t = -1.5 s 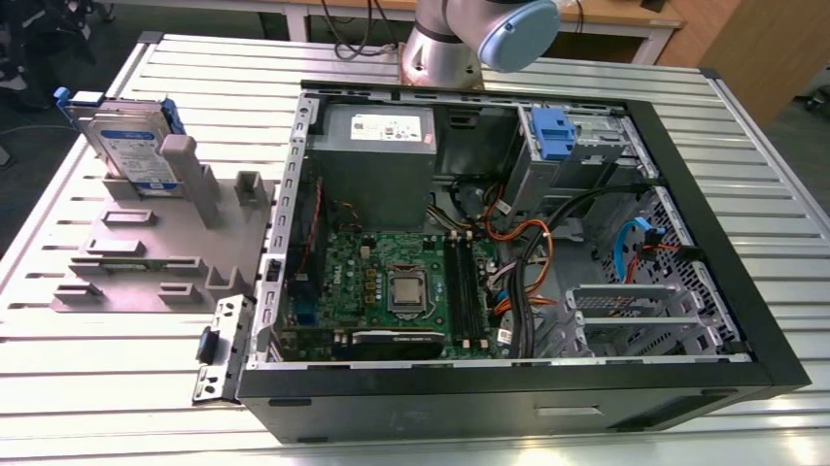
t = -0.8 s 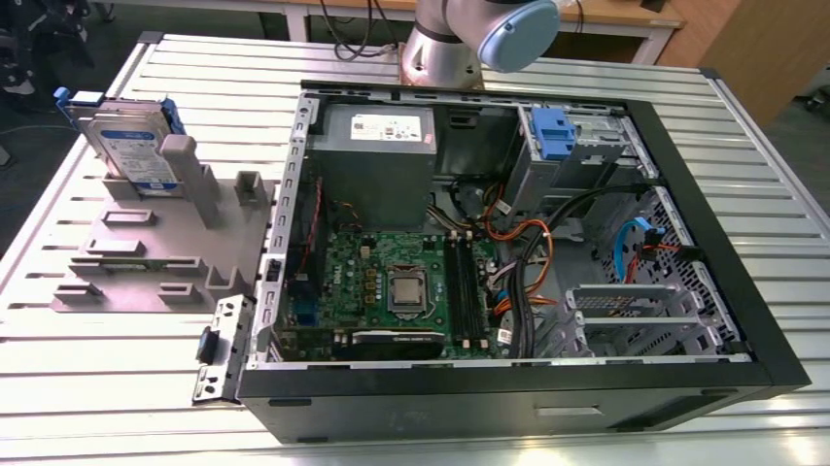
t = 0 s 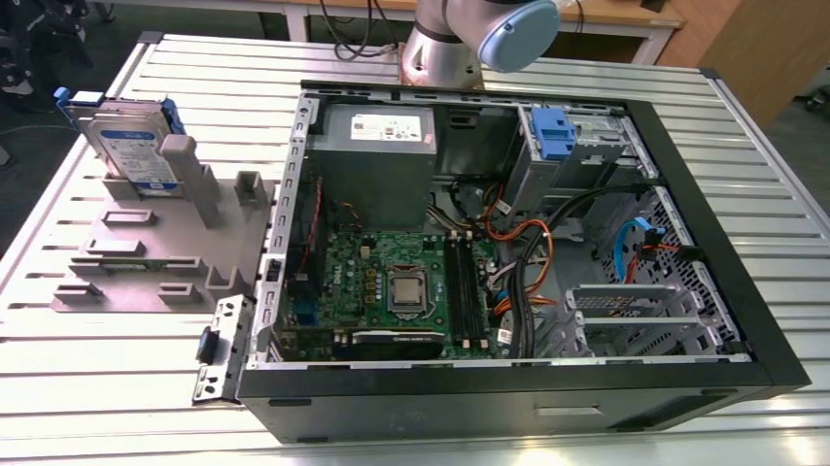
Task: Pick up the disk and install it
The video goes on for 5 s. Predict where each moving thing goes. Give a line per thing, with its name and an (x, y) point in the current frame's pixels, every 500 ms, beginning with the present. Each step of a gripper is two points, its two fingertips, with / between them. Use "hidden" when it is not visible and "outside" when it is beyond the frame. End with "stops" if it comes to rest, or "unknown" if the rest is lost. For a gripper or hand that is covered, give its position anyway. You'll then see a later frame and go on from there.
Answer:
gripper: (84, 67)/(48, 106) (84, 67)/(47, 106) (84, 70)/(50, 107) (81, 74)/(56, 109) (82, 74)/(60, 109) stops

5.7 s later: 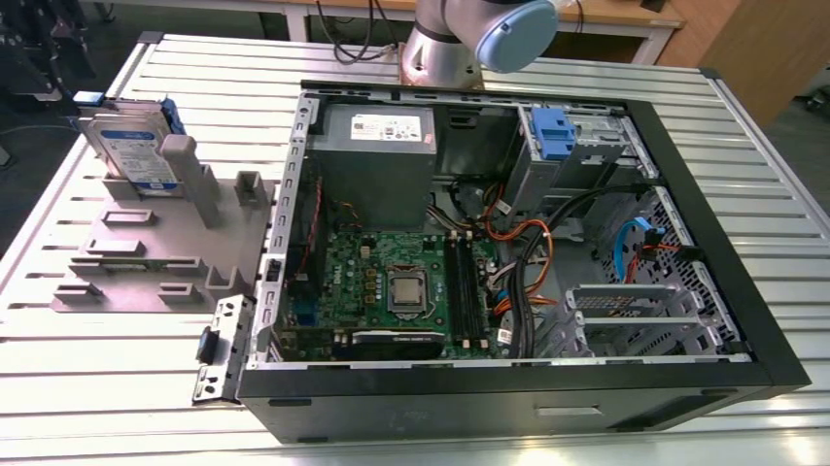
gripper: (88, 79)/(71, 113) (92, 85)/(75, 119) (94, 89)/(78, 123) (94, 90)/(78, 124) (94, 90)/(78, 124) (95, 91)/(79, 124) (98, 94)/(82, 128) (101, 100)/(86, 134) stops

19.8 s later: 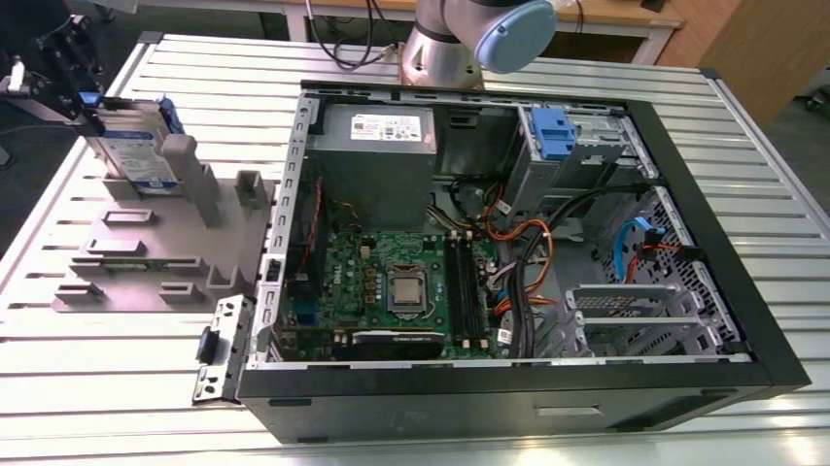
hard disk in blue caddy: (132, 145) (131, 144) (131, 142) (129, 141) (129, 139) (128, 137) (127, 135) (126, 133) (125, 131) stops
gripper: (104, 117)/(95, 133) (103, 116)/(94, 132) (102, 115)/(93, 130) (101, 113)/(92, 129) (100, 111)/(90, 127) (98, 109)/(89, 125) (96, 107)/(87, 122) (95, 104)/(85, 120) (93, 101)/(83, 117) (91, 98)/(81, 114) (89, 95)/(79, 111)

